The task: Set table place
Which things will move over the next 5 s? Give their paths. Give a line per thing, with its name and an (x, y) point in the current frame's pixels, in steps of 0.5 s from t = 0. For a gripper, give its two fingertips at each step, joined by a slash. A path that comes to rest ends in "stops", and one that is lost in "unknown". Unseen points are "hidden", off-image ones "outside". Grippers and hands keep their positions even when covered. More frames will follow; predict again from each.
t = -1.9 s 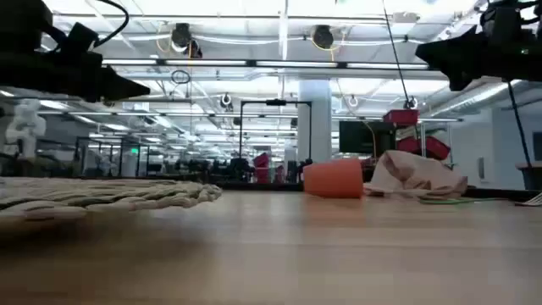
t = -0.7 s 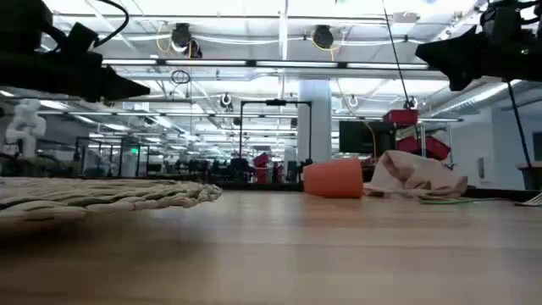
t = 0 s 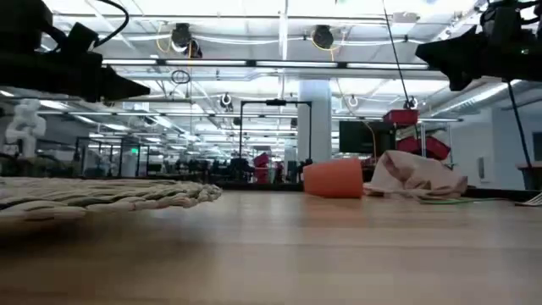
right gripper: (417, 49)/(416, 54) (417, 49)/(416, 54) (417, 49)/(416, 54) (417, 49)/(416, 54) (417, 49)/(416, 54) (417, 49)/(416, 54) (417, 49)/(416, 54) (417, 49)/(416, 54) (417, 49)/(416, 54) (416, 57)/(415, 62) (414, 67)/(414, 72)

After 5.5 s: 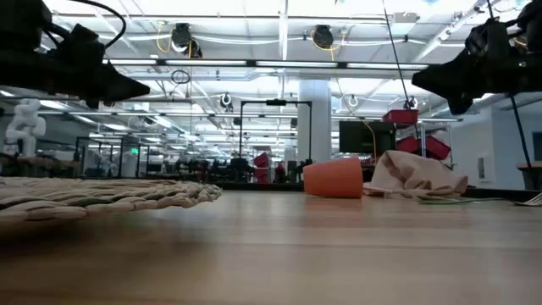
left gripper: (150, 89)/(150, 92) outside outside outside (200, 82)/(196, 82) (133, 117)/(121, 114) (61, 169)/(40, 164) (20, 174)/(11, 171) (23, 177)/(18, 174) (52, 177)/(45, 175) (64, 176)/(58, 175)
right gripper: (413, 77)/(412, 82) (419, 0)/(421, 0) outside outside (401, 19)/(404, 21) (393, 68)/(396, 82) (368, 93)/(368, 113) (325, 130)/(321, 173) (291, 149)/(294, 191) (261, 154)/(277, 182) (229, 146)/(244, 181)

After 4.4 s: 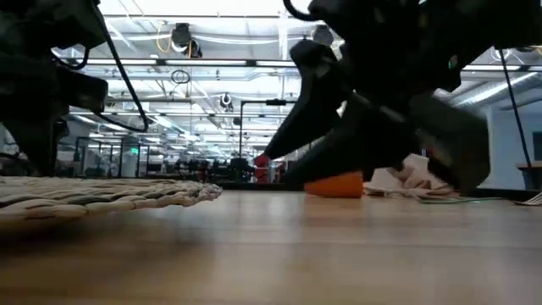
round woven placemat: (85, 196) (85, 196) (85, 195) (85, 194) (85, 193) (81, 172) (75, 139) (71, 114) (69, 101) (77, 94) (146, 90)
left gripper: (49, 177)/(42, 175) (61, 176)/(56, 175) (75, 172)/(70, 171) (89, 165)/(84, 165) (104, 158)/(98, 159) (114, 152)/(109, 154) (122, 147)/(117, 149) (130, 141)/(124, 143) (136, 133)/(131, 134) (144, 128)/(139, 129) (150, 126)/(146, 127)
right gripper: (268, 156)/(284, 182) (236, 147)/(250, 182) (220, 152)/(236, 188) (216, 164)/(235, 199) (212, 177)/(234, 211) (198, 178)/(213, 206) (178, 171)/(178, 191) (162, 155)/(155, 169) (154, 124)/(149, 135) (184, 96)/(181, 105) (281, 86)/(278, 95)

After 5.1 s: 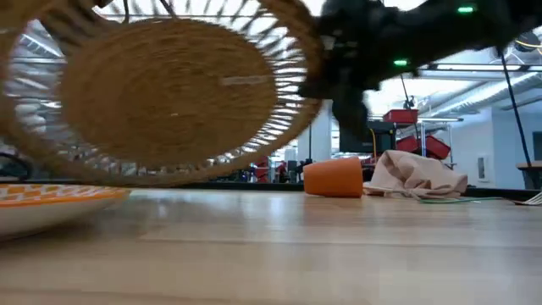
round woven placemat: (163, 89) (218, 99) (277, 110) (308, 149) (339, 188) (296, 222) stops
left gripper: (152, 125)/(147, 127) (154, 125)/(150, 126) (155, 125)/(151, 126) (155, 125)/(151, 127) (155, 125)/(151, 127) (155, 125)/(151, 127) (94, 150)/(89, 151) (13, 174)/(0, 186) (10, 177)/(0, 200) (11, 180)/(0, 205) (15, 184)/(0, 202)
right gripper: (302, 85)/(299, 93) (378, 106)/(376, 115) (450, 154)/(451, 166) (496, 164)/(497, 181) (540, 174)/(540, 195) (540, 152)/(540, 161) (540, 155)/(540, 157) (517, 121)/(540, 119) (478, 104)/(540, 96) (451, 94)/(540, 84) (437, 95)/(536, 79)

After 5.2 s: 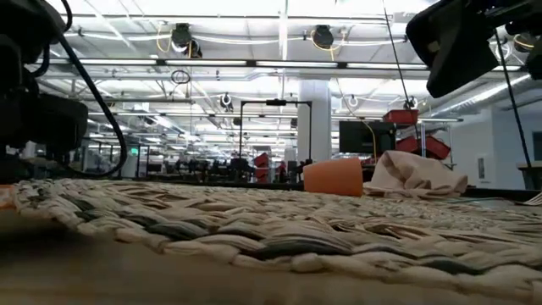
round woven placemat: (300, 226) (302, 230) (301, 230) (318, 222) (334, 217) (344, 213) (350, 213) (350, 218) (359, 219) (367, 219) (362, 208)
orange and white patterned plate: (38, 211) (40, 211) (37, 209) (46, 202) (67, 192) (93, 182) (119, 177) (130, 173) (139, 170) (148, 167) (135, 169)
left gripper: (17, 186)/(0, 201) (27, 182)/(15, 193) (20, 190)/(10, 198) (36, 187)/(25, 194) (74, 174)/(65, 180) (105, 164)/(97, 170) (119, 157)/(112, 163) (125, 150)/(118, 156) (131, 141)/(124, 148) (136, 133)/(129, 140) (127, 136)/(120, 142)
right gripper: (433, 97)/(533, 77) (429, 94)/(521, 78) (424, 93)/(512, 80) (421, 94)/(506, 82) (412, 94)/(489, 84) (409, 98)/(485, 87) (412, 151)/(490, 149) (421, 222)/(492, 237) (451, 229)/(515, 243) (481, 235)/(537, 249) (501, 238)/(540, 252)

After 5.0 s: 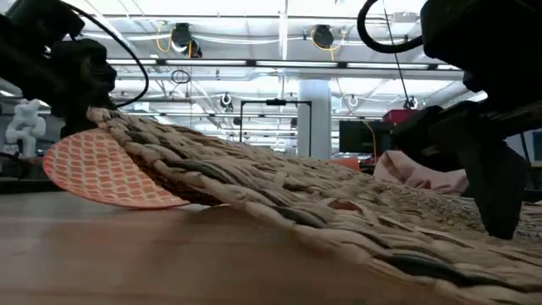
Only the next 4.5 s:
round woven placemat: (362, 208) (364, 210) (360, 225) (364, 219) (366, 229) (355, 237) (330, 233) (318, 238) stops
orange and white patterned plate: (135, 169) (113, 167) (110, 172) (147, 135) (162, 98) (174, 96) (196, 123) (215, 142) (237, 137) (254, 155)
left gripper: (127, 136)/(120, 142) (114, 130)/(108, 136) (135, 138)/(127, 144) (154, 97)/(147, 104) (162, 68)/(155, 75) (173, 72)/(166, 79) (203, 92)/(196, 99) (229, 104)/(222, 110) (242, 101)/(235, 108) (256, 114)/(249, 120)
right gripper: (501, 238)/(540, 252) (511, 240)/(540, 252) (487, 236)/(540, 239) (520, 238)/(540, 241) (528, 240)/(540, 243) (489, 234)/(506, 234) (388, 228)/(432, 225) (343, 223)/(390, 221) (336, 151)/(381, 146) (352, 53)/(395, 39)

